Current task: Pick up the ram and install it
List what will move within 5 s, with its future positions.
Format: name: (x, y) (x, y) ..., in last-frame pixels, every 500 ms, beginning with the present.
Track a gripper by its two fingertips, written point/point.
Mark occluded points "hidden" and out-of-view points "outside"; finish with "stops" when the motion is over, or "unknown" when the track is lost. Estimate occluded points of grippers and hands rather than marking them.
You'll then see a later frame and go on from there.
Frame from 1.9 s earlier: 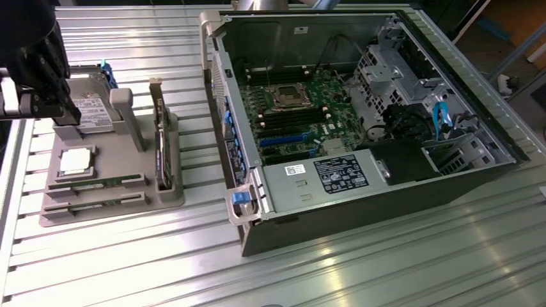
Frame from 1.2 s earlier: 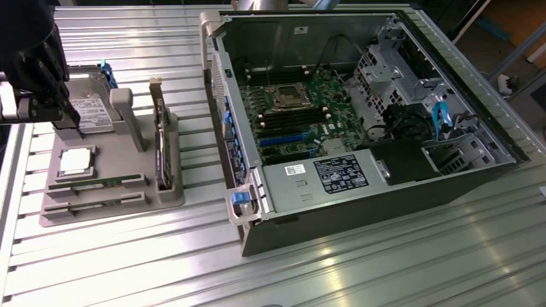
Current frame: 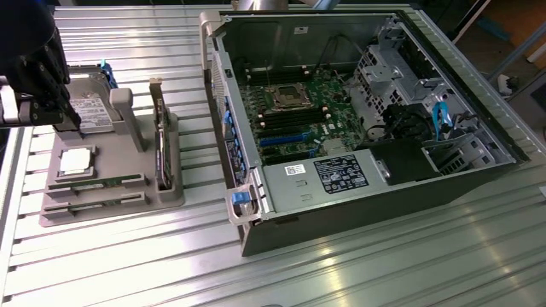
gripper: (71, 124)/(71, 124) (71, 124)/(71, 124) (72, 120)/(71, 129) (72, 120)/(71, 130) (74, 125)/(72, 135) (75, 133)/(74, 143) (77, 141)/(75, 151) (78, 145)/(77, 156) (93, 171)/(92, 181) (100, 180)/(99, 189) (100, 180)/(100, 189)

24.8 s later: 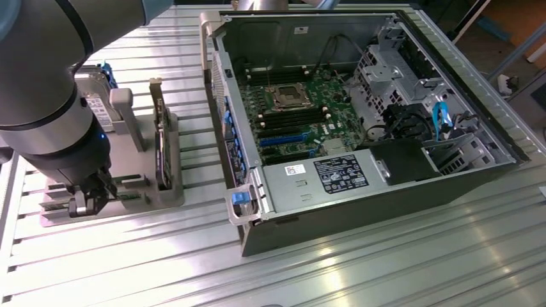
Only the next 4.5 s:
green RAM stick: (90, 200) (89, 199) (87, 197) (85, 195) (84, 193) (82, 191) (80, 188) (79, 186) stops
gripper: (109, 194)/(109, 195) (108, 192)/(108, 193) (107, 190)/(107, 191) (106, 188)/(106, 189) (105, 186)/(105, 187) (103, 184)/(103, 185) (102, 182)/(102, 183) (101, 179)/(101, 180) stops

